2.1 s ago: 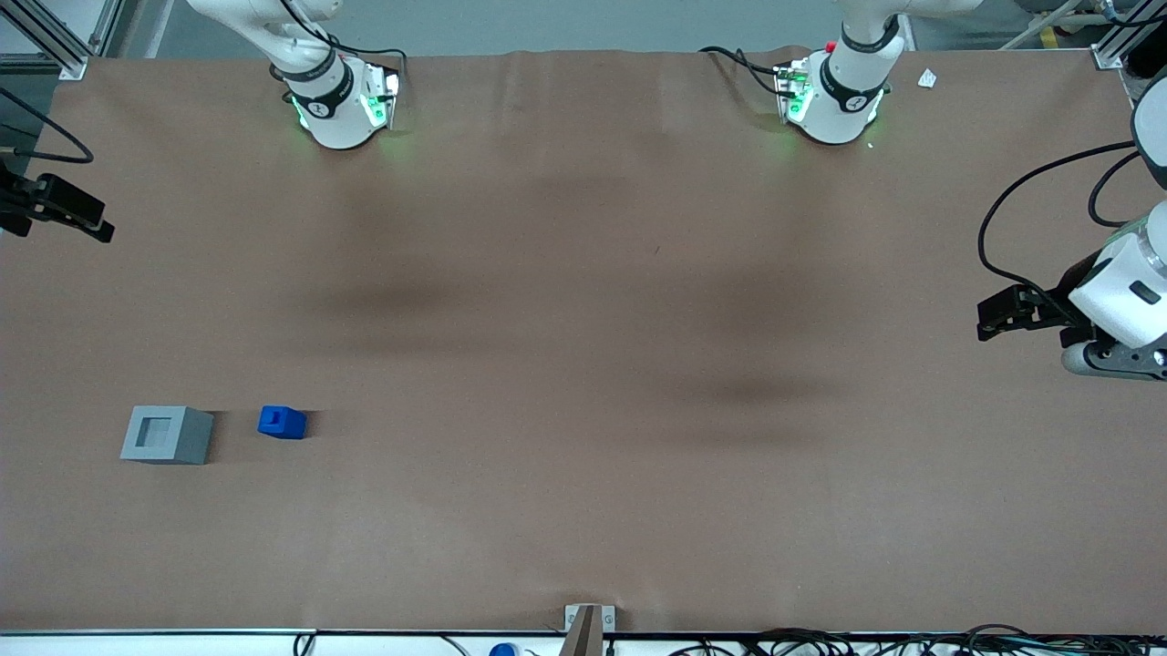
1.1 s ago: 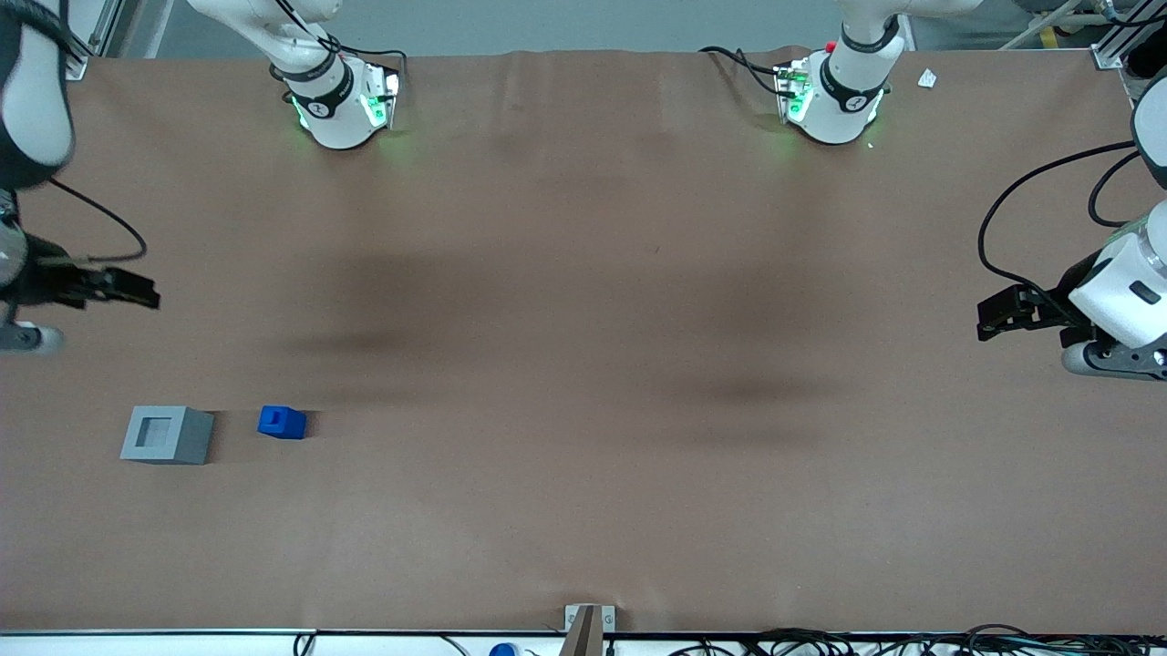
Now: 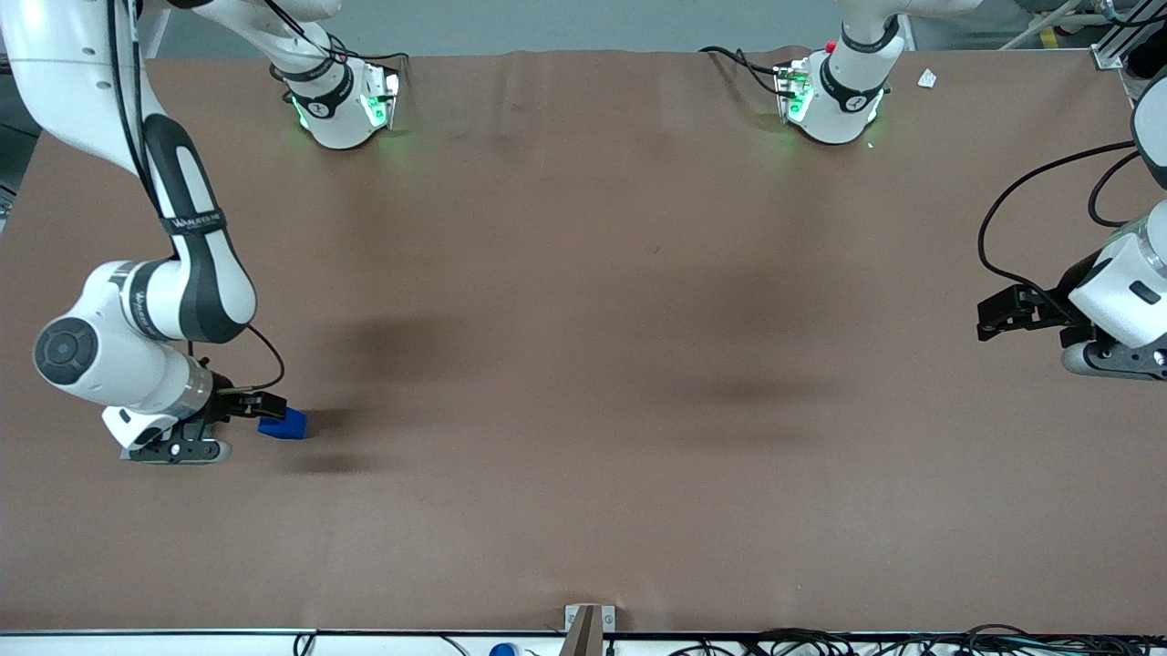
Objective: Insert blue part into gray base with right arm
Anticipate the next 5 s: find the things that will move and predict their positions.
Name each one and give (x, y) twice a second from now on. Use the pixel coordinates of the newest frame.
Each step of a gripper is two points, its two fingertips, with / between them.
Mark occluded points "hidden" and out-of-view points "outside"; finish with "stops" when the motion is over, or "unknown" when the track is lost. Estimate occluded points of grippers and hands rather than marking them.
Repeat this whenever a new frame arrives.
blue part: (281, 423) (278, 421) (275, 420) (218, 421) (140, 426) (139, 431) stops
gripper: (232, 417)/(283, 415) (255, 420)/(302, 420) (269, 422)/(294, 422) (198, 419)/(225, 421) (115, 421)/(143, 424) (123, 432)/(152, 430) (118, 430)/(146, 428) (122, 429)/(150, 428) (125, 428)/(153, 429) (120, 435)/(148, 435) (119, 436)/(146, 437)

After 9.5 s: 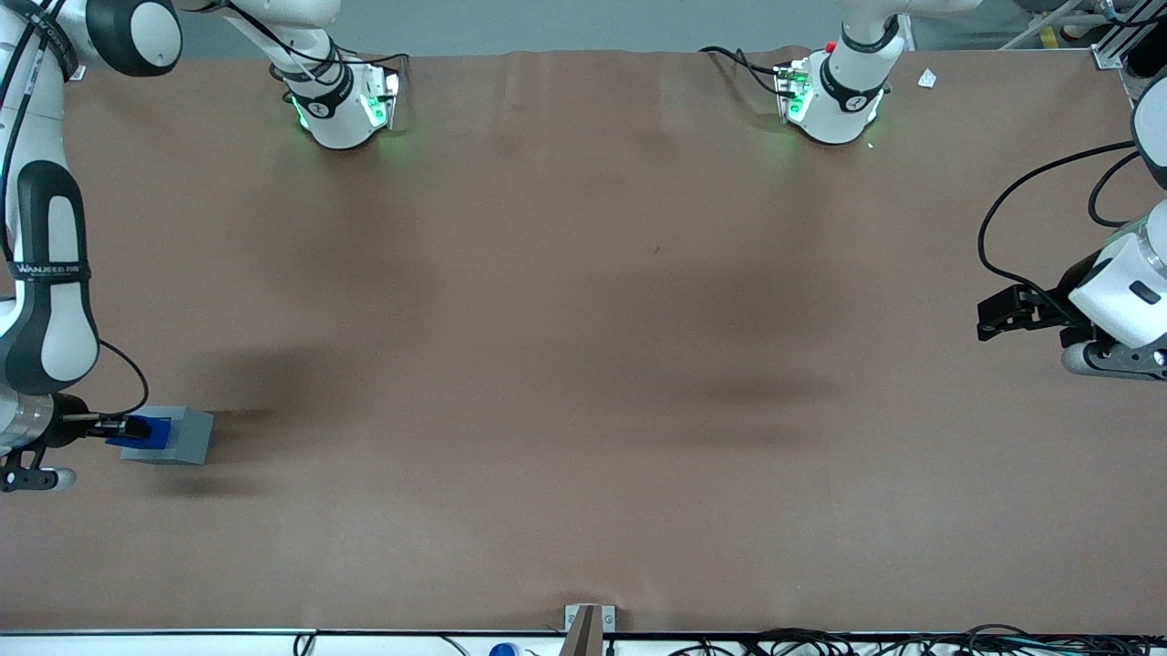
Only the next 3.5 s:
gripper: (122, 432)/(149, 432) (123, 428)/(150, 428) (123, 429)/(150, 430) (120, 436)/(148, 436) (120, 436)/(147, 436) (106, 432)/(156, 433) (18, 362)/(79, 360) (41, 257)/(114, 260)

